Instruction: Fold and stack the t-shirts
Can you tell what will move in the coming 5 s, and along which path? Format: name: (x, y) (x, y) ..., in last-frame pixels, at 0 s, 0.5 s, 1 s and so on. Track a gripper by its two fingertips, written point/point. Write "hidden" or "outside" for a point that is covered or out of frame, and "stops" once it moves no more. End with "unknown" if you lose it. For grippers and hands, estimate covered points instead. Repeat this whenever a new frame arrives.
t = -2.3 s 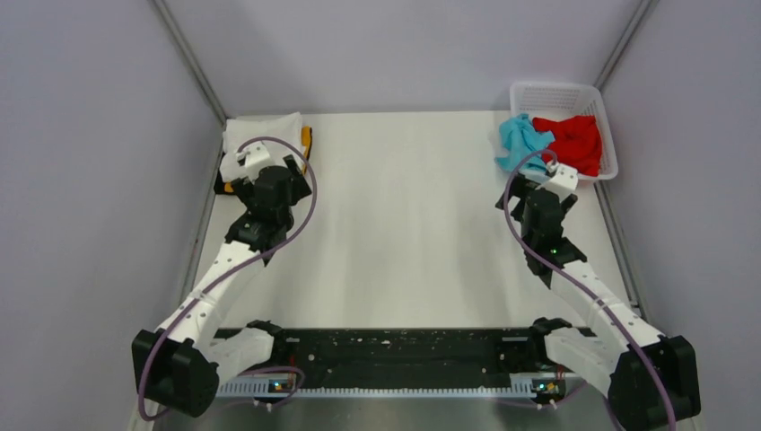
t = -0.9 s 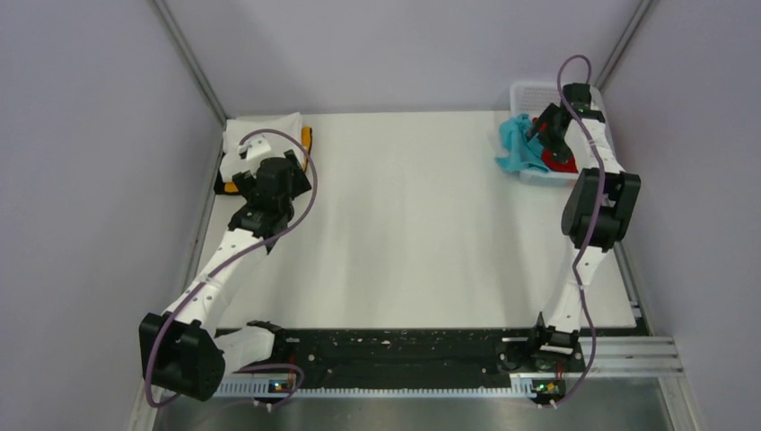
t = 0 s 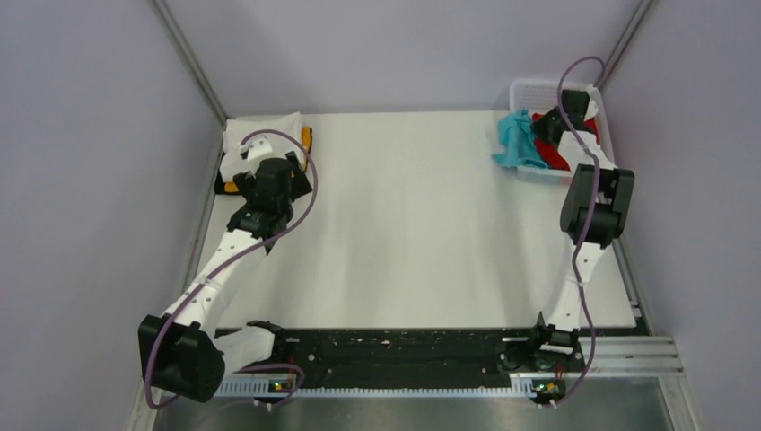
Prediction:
turquoise t-shirt: (521, 142) (526, 122) (515, 87) (446, 114) (403, 196) (402, 212) (402, 212) (402, 214) (394, 202) (389, 164) (383, 129)
robot's left gripper: (263, 191)/(296, 177) (260, 191)/(294, 177) (260, 192)/(293, 176) (258, 192)/(291, 175) (262, 200)/(294, 183) (301, 214)/(330, 201) (334, 225)/(352, 216) (348, 221)/(348, 221) (323, 182)/(323, 182) (274, 96)/(274, 96) (250, 44)/(250, 44)
robot's right gripper: (530, 127)/(530, 127) (545, 71)/(545, 71) (540, 3)/(540, 3) outside (458, 135)/(474, 145) (429, 193)/(459, 187) (398, 229)/(425, 214) (427, 216)/(429, 215) (485, 173)/(485, 173) (510, 86)/(510, 86) (522, 39)/(522, 39)

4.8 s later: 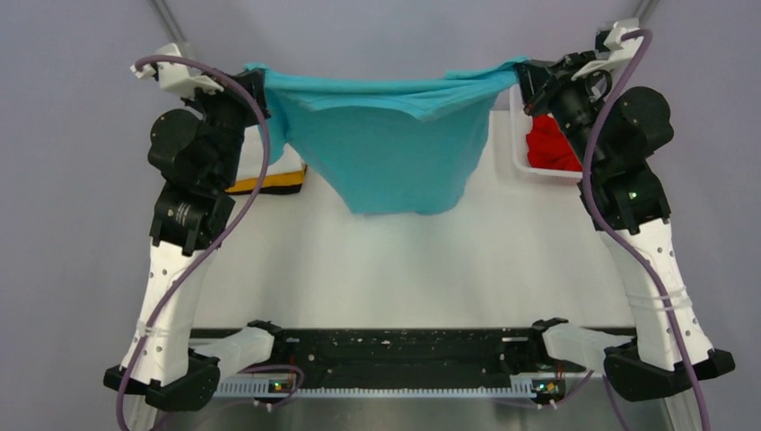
turquoise t-shirt: (385, 133) (386, 114) (396, 94) (397, 127) (408, 196) (409, 226) (408, 235) (407, 236) (407, 236) (403, 238) (399, 238)
robot's left gripper: (257, 68)/(257, 68) outside outside (311, 155)/(311, 155) (323, 246)/(323, 246) (314, 296)/(322, 290) (309, 276)/(333, 256) (328, 267)/(351, 250) (322, 269)/(344, 251) (313, 272)/(337, 254) (304, 271)/(327, 252)
robot's right gripper: (518, 58)/(519, 58) (502, 21)/(503, 21) outside (494, 156)/(495, 156) (490, 252)/(491, 253) (494, 304)/(500, 306) (473, 250)/(504, 259) (413, 264)/(442, 257) (489, 273)/(526, 280) (475, 251)/(509, 258) (436, 201)/(466, 202)

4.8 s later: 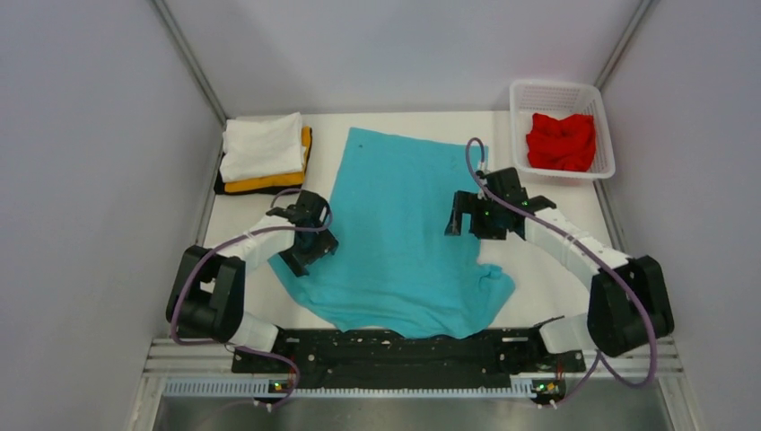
turquoise t-shirt: (400, 238) (397, 238) (399, 238) (406, 237) (411, 236) (411, 235) (403, 226) (400, 220) stops
robot's left gripper: (307, 272)/(330, 253) (306, 263)/(329, 244) (326, 266)/(349, 248) (342, 197)/(366, 187) (339, 205)/(366, 197) (333, 230)/(358, 218) (316, 205)/(339, 192) (313, 192)/(338, 184) (330, 149)/(355, 139) (347, 155)/(368, 138) (363, 139)/(379, 119)
robot's right gripper: (446, 232)/(476, 235) (424, 172)/(453, 171) (433, 180)/(463, 178) (453, 253)/(486, 256) (444, 209)/(478, 212) (451, 213)/(483, 217) (459, 193)/(489, 201) (467, 185)/(497, 194) (443, 172)/(474, 175) (448, 189)/(479, 191) (456, 190)/(488, 193)

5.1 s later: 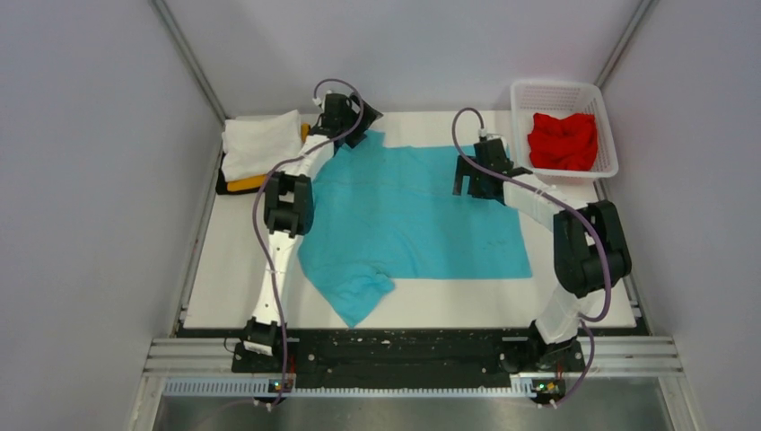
robot's left gripper: (366, 136)/(381, 116) (362, 129)/(381, 111) (332, 171)/(362, 158) (333, 289)/(365, 279) (338, 322)/(360, 319) (354, 321)/(355, 321) (349, 326)/(349, 326) (340, 331)/(340, 331) (333, 333)/(333, 333) (334, 331)/(334, 331) (352, 279)/(352, 279)
robot's right gripper: (459, 189)/(491, 192) (461, 186)/(494, 190) (475, 204)/(508, 213) (493, 218)/(526, 232) (499, 224)/(532, 239) (505, 234)/(539, 250) (515, 250)/(545, 271) (519, 269)/(532, 279) (524, 271)/(524, 271) (523, 282)/(523, 282) (519, 262)/(519, 262)

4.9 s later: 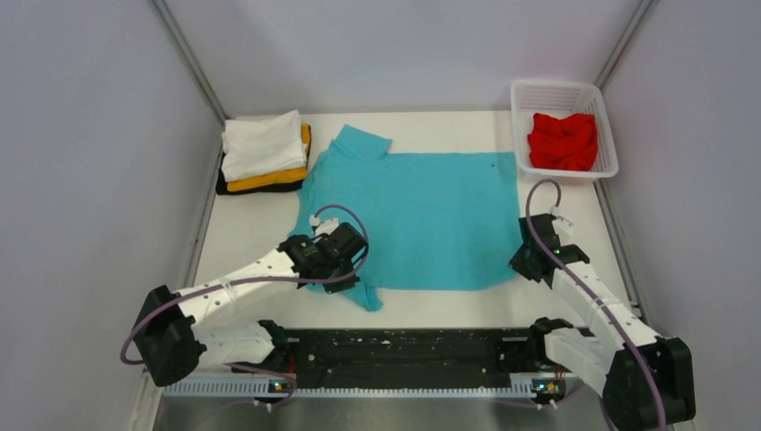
turquoise t-shirt: (405, 218) (408, 208) (407, 204) (406, 199) (405, 198) (405, 198) (405, 203) (406, 231) (405, 259) stops
robot's left gripper: (351, 285)/(351, 285) (343, 237)/(343, 237) (336, 212)/(336, 212) (335, 191)/(335, 191) (320, 178)/(349, 169) (325, 212)/(353, 200) (324, 234)/(350, 219) (322, 274)/(346, 255) (310, 297)/(337, 276) (300, 308)/(328, 286) (305, 248)/(336, 231)
robot's right gripper: (518, 266)/(519, 267) (517, 237)/(517, 237) (520, 228)/(521, 228) (521, 224)/(521, 224) (511, 205)/(533, 221) (464, 205)/(495, 216) (456, 224)/(487, 231) (460, 263)/(491, 270) (463, 284)/(497, 293) (467, 262)/(502, 270) (465, 230)/(500, 236)

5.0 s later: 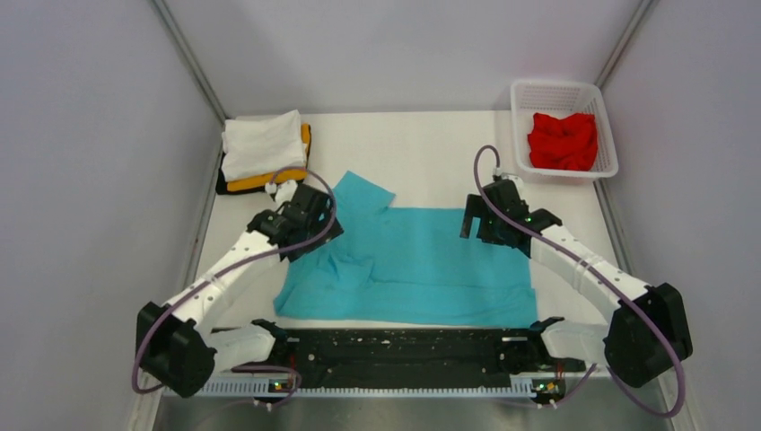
turquoise t-shirt: (405, 260) (405, 260) (405, 260) (405, 260) (405, 261) (404, 260) (403, 260) (403, 260) (403, 260) (403, 248) (403, 242)
robot's left gripper: (305, 249)/(335, 232) (332, 175)/(363, 166) (339, 166)/(366, 165) (341, 177)/(358, 176) (349, 180)/(349, 180) (339, 177)/(339, 177) (336, 177)/(336, 177) (335, 177)/(335, 177) (335, 176)/(335, 176) (335, 159)/(335, 159) (339, 166)/(339, 166)
robot's right gripper: (465, 230)/(500, 236) (477, 219)/(511, 228) (482, 224)/(516, 234) (482, 226)/(516, 237) (484, 228)/(518, 239) (496, 214)/(528, 227) (499, 198)/(527, 210) (510, 204)/(529, 215) (520, 211)/(524, 214) (520, 198)/(520, 198) (514, 196)/(514, 196)

